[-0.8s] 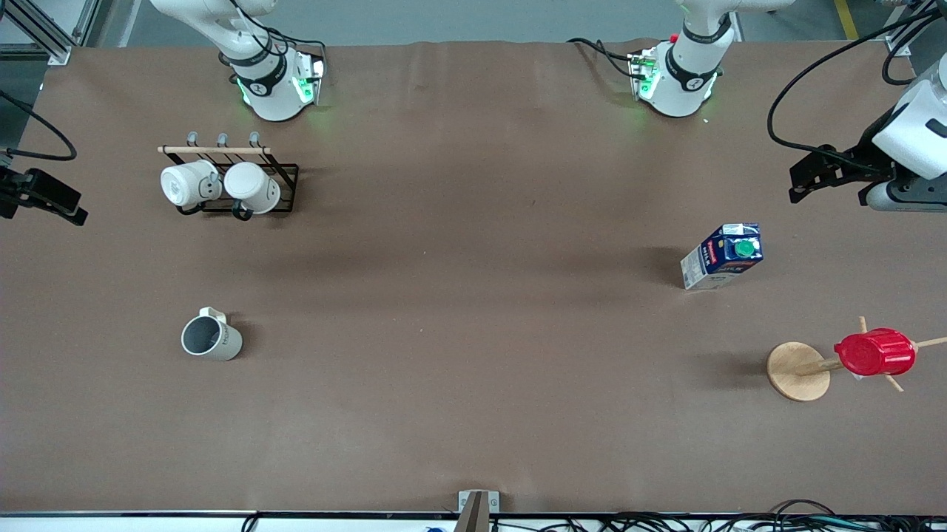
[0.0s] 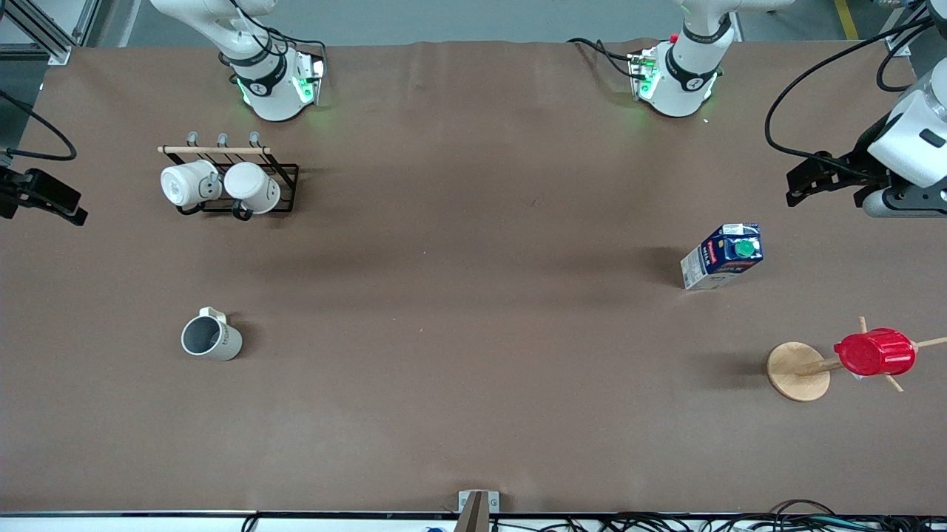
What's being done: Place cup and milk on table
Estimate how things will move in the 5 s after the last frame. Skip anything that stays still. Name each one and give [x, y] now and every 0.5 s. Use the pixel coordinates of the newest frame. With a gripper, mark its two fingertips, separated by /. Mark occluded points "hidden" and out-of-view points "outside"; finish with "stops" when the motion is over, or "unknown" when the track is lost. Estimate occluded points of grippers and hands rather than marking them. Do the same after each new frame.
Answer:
grey-white mug with dark interior: [212, 335] [212, 335] [212, 335] [212, 335] [212, 335] [212, 335] [216, 334] [285, 311] [366, 289] [428, 282] [459, 283]
blue and white milk carton: [722, 257] [722, 257] [722, 257] [722, 257] [722, 257] [722, 257] [722, 257] [722, 257] [721, 259] [712, 262] [673, 263]
robot's left gripper: [790, 202]/[852, 203] [778, 225]/[834, 224] [755, 242]/[803, 241] [738, 244]/[782, 243] [729, 248]/[772, 246] [721, 249]/[763, 249] [718, 250]/[760, 249] [716, 251]/[757, 250] [720, 253]/[751, 253] [717, 256]/[744, 256] [675, 251]/[704, 252]
robot's right gripper: [18, 213]/[82, 220] [32, 221]/[95, 227] [126, 287]/[176, 289] [151, 317]/[196, 314] [160, 330]/[203, 326] [180, 333]/[205, 331] [197, 337]/[198, 337] [255, 310]/[256, 310] [354, 279]/[356, 280] [414, 274]/[416, 275] [448, 270]/[449, 271]

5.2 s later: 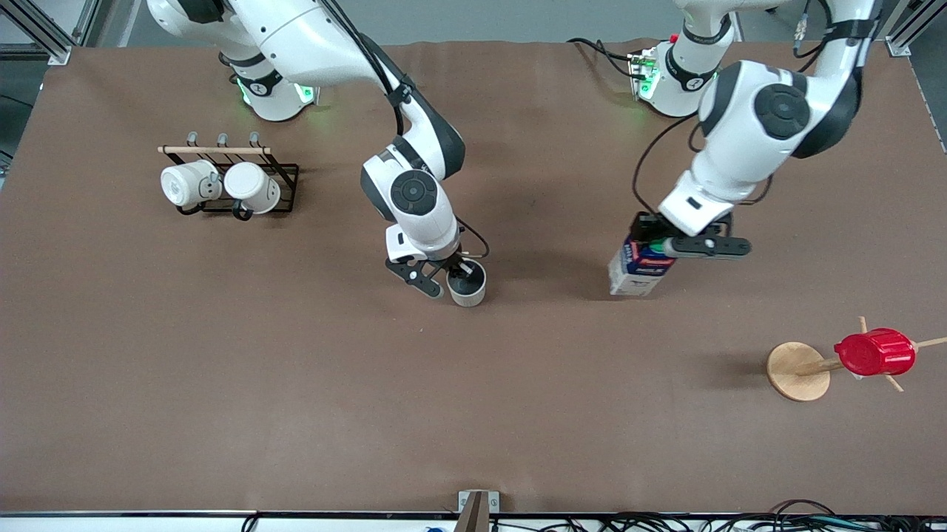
blue and white milk carton: [642, 263] [567, 262] [532, 266] [522, 271] stops
robot's left gripper: [637, 248]/[666, 250] [556, 245]/[585, 246] [521, 254]/[549, 255] [512, 262]/[539, 263] [506, 261]/[533, 263] [503, 260]/[531, 262] [502, 261]/[532, 263] [495, 262]/[539, 265] [544, 265]/[594, 265] [605, 251]/[659, 250] [674, 234]/[730, 237]
robot's right gripper: [451, 270]/[455, 273] [430, 265]/[456, 281] [291, 272]/[333, 291] [142, 273]/[195, 284] [59, 223]/[120, 232] [17, 192]/[79, 197] [22, 195]/[84, 199] [22, 195]/[85, 199] [18, 195]/[80, 200] stops

